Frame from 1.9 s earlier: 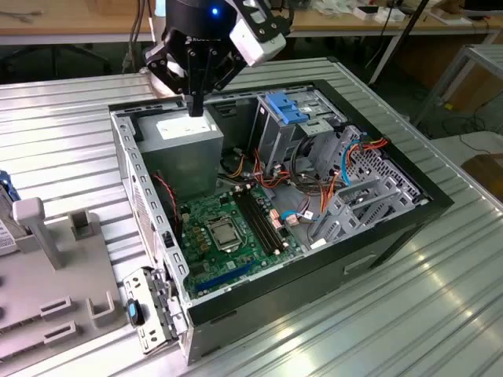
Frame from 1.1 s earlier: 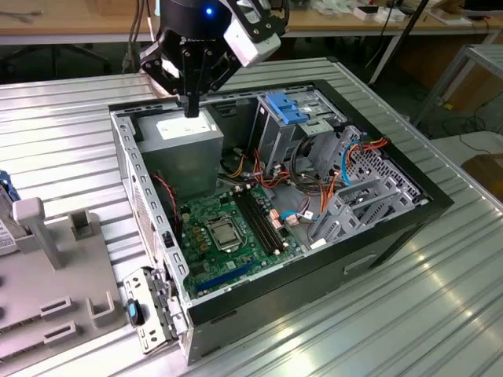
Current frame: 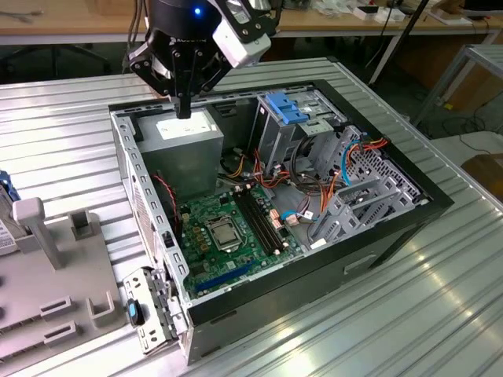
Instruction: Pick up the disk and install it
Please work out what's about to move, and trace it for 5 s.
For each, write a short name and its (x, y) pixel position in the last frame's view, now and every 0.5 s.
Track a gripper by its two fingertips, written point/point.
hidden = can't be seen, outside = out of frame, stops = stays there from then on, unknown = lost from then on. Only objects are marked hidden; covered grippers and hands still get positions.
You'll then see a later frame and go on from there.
gripper: (182, 115)/(181, 115) (175, 116)/(175, 116) (170, 117)/(169, 117) (163, 118)/(162, 118) (156, 119)/(155, 119) (150, 119)/(149, 119) (143, 120)/(142, 120) (134, 122)/(134, 122) (126, 122)/(126, 122) (114, 123)/(114, 123) (105, 124)/(104, 124)

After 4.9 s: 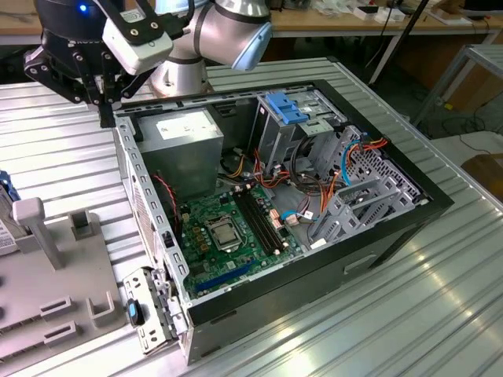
gripper: (107, 124)/(106, 124) (96, 125)/(95, 125) (84, 126)/(84, 126) (72, 127)/(71, 127) (60, 127)/(60, 128) (50, 128)/(49, 128) (35, 130)/(35, 130) (19, 131)/(19, 131) (3, 132)/(3, 132) outside outside

